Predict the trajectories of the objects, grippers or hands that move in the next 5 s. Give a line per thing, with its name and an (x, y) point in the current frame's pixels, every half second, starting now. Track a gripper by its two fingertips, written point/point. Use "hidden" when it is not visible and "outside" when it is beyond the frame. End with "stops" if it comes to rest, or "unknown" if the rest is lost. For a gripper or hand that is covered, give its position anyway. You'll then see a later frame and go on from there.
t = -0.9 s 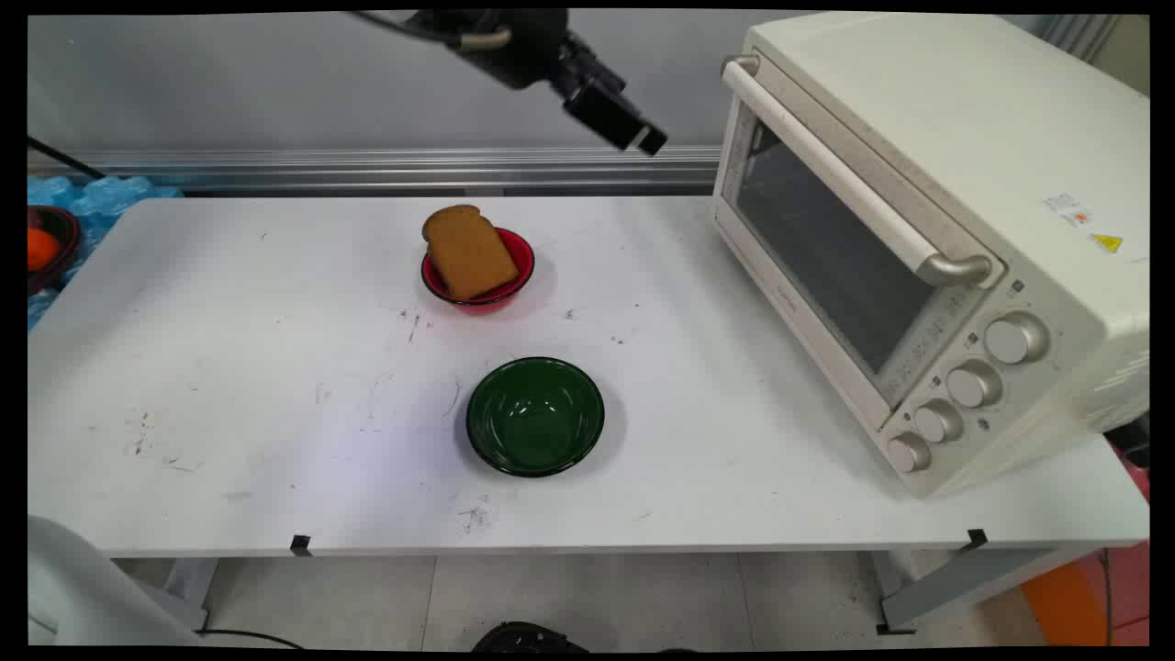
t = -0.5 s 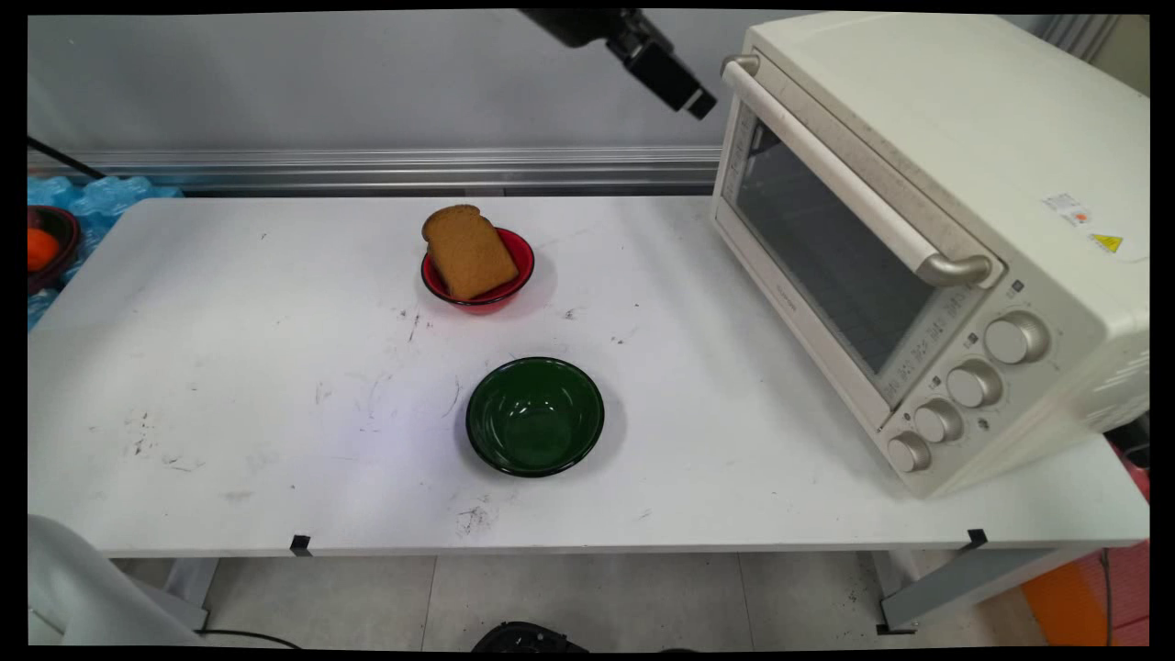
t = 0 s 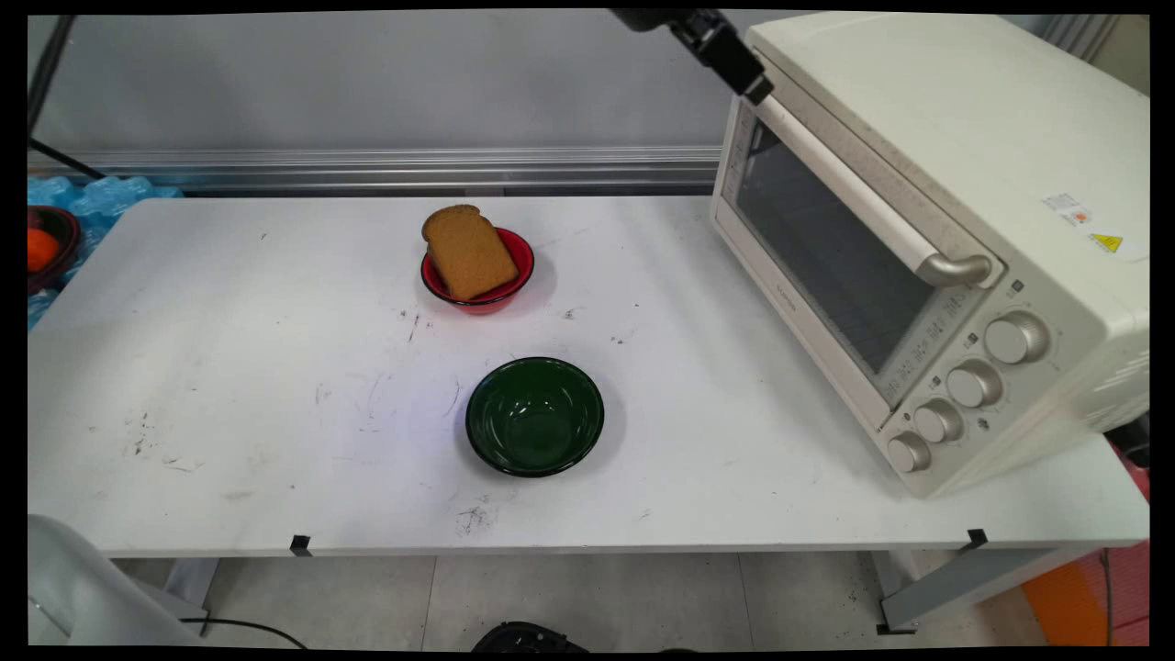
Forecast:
oven door with handle: (837, 244) (837, 244) (837, 244) (837, 244) (836, 244) (832, 245) (817, 251) (800, 260) (780, 272) (760, 284) (741, 296)
black robot gripper: (764, 97)/(758, 94) (805, 87)/(799, 83) (815, 85)/(810, 83) (815, 89)/(809, 87) (809, 107)/(803, 104) (799, 125)/(794, 121) (775, 143)/(770, 140) (751, 165)/(746, 161) (727, 189)/(721, 186) (703, 214)/(697, 210) (674, 237)/(669, 234)

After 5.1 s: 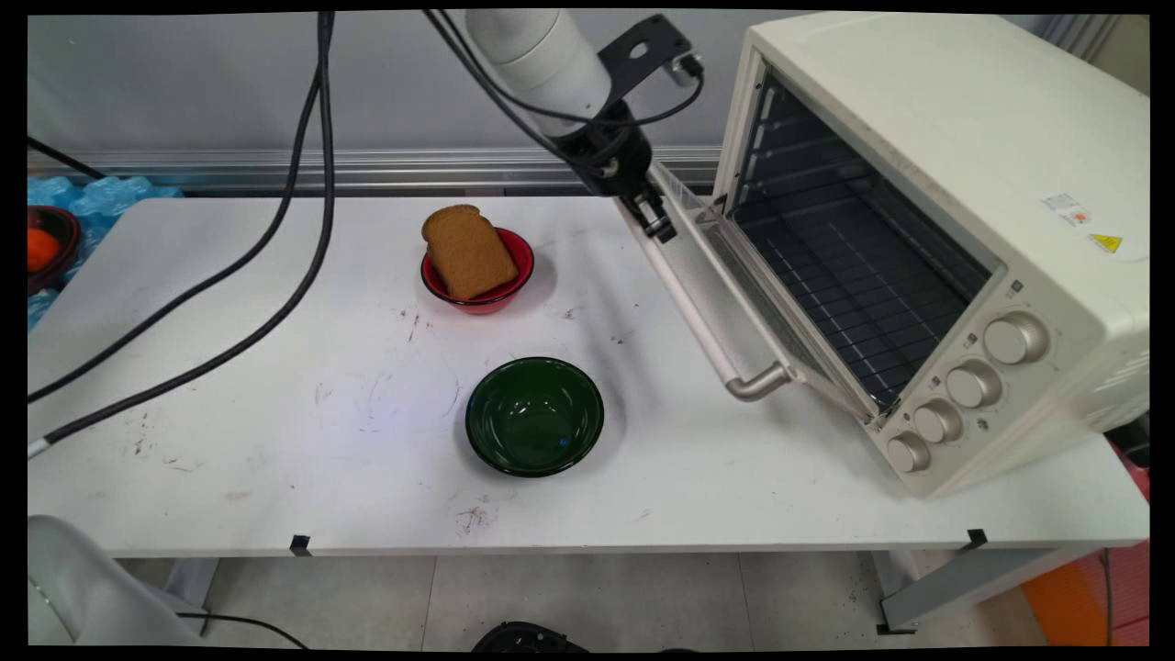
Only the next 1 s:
oven door with handle: (738, 297) (725, 308) (716, 321)
black robot gripper: (670, 241)/(665, 237) (645, 258)/(639, 254) (626, 274)/(621, 270)

